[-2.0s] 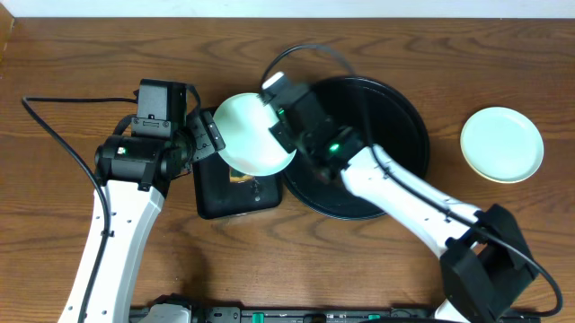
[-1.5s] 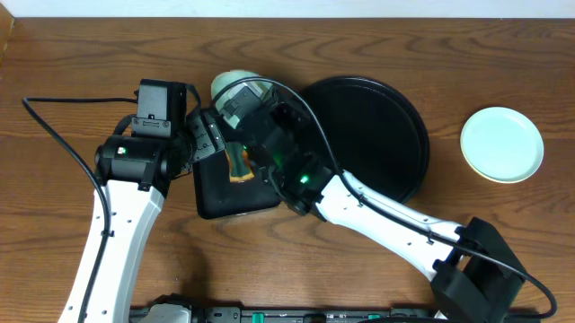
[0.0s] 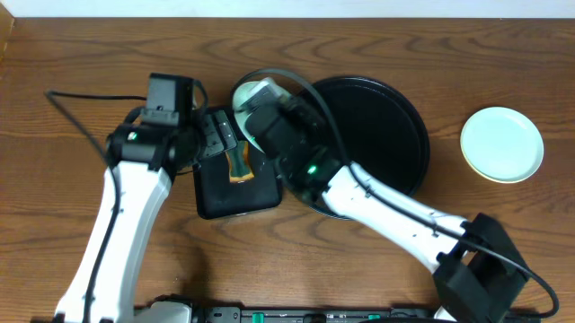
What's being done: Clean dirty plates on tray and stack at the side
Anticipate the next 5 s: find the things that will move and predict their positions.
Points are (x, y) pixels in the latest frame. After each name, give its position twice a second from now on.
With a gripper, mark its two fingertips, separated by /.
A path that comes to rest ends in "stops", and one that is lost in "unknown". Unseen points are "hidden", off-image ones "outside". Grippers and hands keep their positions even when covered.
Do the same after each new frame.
pale green plate: (266, 118) (289, 118) (285, 123) (286, 124) (286, 129) (285, 132) (285, 133) (287, 135) (290, 137) (293, 140) (293, 141)
green and yellow sponge: (239, 161) (239, 161) (239, 161) (247, 145) (263, 150) (262, 154) (239, 154) (226, 155) (228, 159) stops
robot's left gripper: (187, 147)/(228, 133) (221, 153)/(240, 148) (238, 158)/(239, 157) (236, 137)/(238, 137) (261, 145)/(263, 145) (255, 149)/(257, 148) (234, 147)/(236, 146) (214, 148)/(226, 143) (202, 150)/(226, 140) (185, 147)/(221, 133) (185, 147)/(222, 133)
robot's right gripper: (294, 99)/(294, 99) (322, 99)/(322, 99) (318, 102)/(318, 102) (317, 102)/(317, 102) (311, 104)/(311, 104) (310, 104)/(310, 104) (313, 103)/(313, 103) (313, 98)/(313, 98) (310, 98)/(310, 98) (347, 102)/(362, 99) (325, 135)/(334, 134)

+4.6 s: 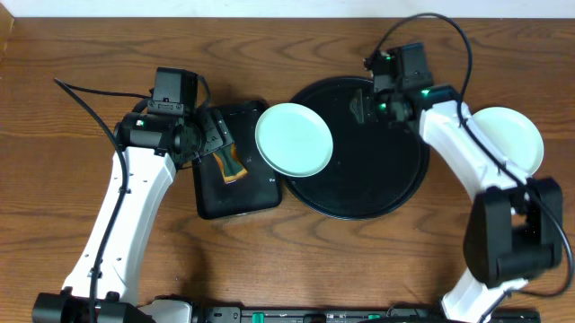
pale green plate: (294, 140) (293, 142) (289, 143) (279, 147) (287, 147) (284, 154) (296, 168) (306, 178) (306, 178) (306, 178) (296, 160)
robot's right gripper: (350, 107)/(364, 106) (324, 135)/(329, 135) (328, 119)/(328, 119) (312, 127)/(312, 126) (309, 133)/(325, 127) (318, 135)/(326, 132) (310, 141)/(316, 138) (330, 135)/(336, 133) (328, 152)/(335, 147) (320, 152)/(323, 150) (321, 145)/(321, 145)

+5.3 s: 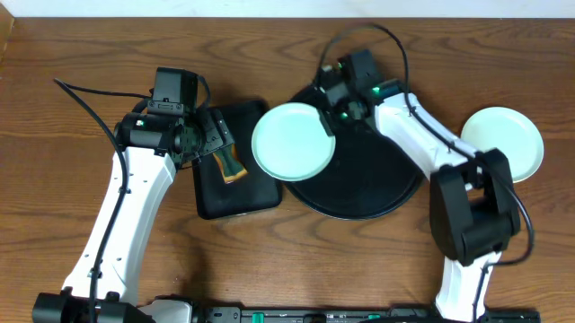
pale green plate: (293, 142) (271, 115) (269, 93) (286, 92) (364, 97) (484, 120) (505, 135) (502, 143) stops
robot's left gripper: (184, 147)/(222, 133) (184, 147)/(222, 133) (184, 147)/(222, 133) (184, 147)/(222, 133) (184, 147)/(222, 133) (184, 147)/(222, 133) (184, 147)/(222, 133) (184, 147)/(222, 133) (184, 147)/(222, 133) (185, 148)/(223, 134) (170, 157)/(205, 143)
robot's right gripper: (321, 116)/(321, 116) (301, 87)/(301, 87) (288, 77)/(288, 77) (302, 83)/(302, 83) (423, 71)/(423, 71) (547, 137)/(547, 137) (539, 156)/(554, 173) (467, 82)/(486, 88) (341, 131)/(366, 120) (331, 134)/(362, 119) (332, 137)/(363, 122)

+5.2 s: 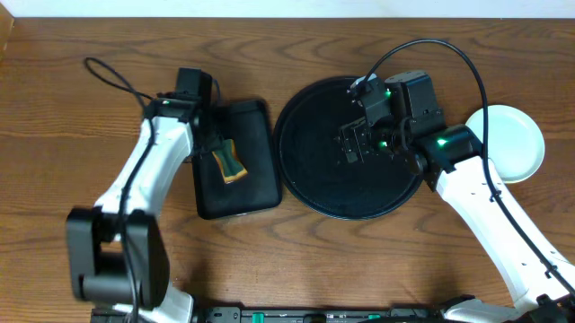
green and yellow sponge: (230, 162) (230, 162) (229, 161) (229, 160) (229, 160) (229, 159) (229, 156) (230, 153) (229, 149) (229, 149) (228, 154)
black rectangular tray: (234, 160) (234, 160) (234, 159) (234, 158) (233, 158) (233, 157) (233, 155) (234, 152) (232, 147) (232, 147) (230, 154)
robot's left gripper: (176, 154)/(206, 144) (188, 154)/(193, 152) (190, 137)/(192, 137) (190, 128)/(192, 128) (195, 115)/(196, 115) (183, 126)/(200, 127) (191, 159)/(207, 156) (196, 155)/(197, 154) (195, 135)/(196, 135) (195, 145)/(197, 145) (195, 148)/(196, 149)

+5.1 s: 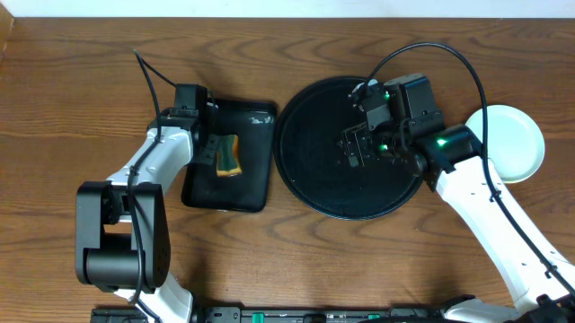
robot's left gripper: (194, 148)/(195, 148) (190, 147)/(194, 148) (191, 149)/(193, 149) (190, 148)/(193, 148) (170, 141)/(199, 144) (122, 162)/(170, 152) (111, 173)/(161, 159) (108, 178)/(158, 162) (127, 191)/(169, 175) (141, 192)/(178, 177) (142, 192)/(179, 178)
robot's right gripper: (335, 143)/(363, 130) (335, 143)/(363, 130) (335, 143)/(363, 130) (335, 143)/(363, 130) (334, 130)/(360, 118) (428, 106)/(486, 95) (429, 153)/(486, 142) (421, 206)/(474, 200) stops

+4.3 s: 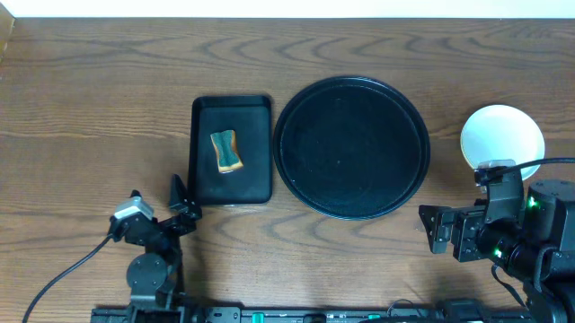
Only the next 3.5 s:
robot's right gripper: (421, 210)/(474, 204) (421, 210)/(473, 204) (421, 210)/(473, 204) (434, 146)/(493, 134) (420, 192)/(474, 183) (416, 186)/(468, 178) stops

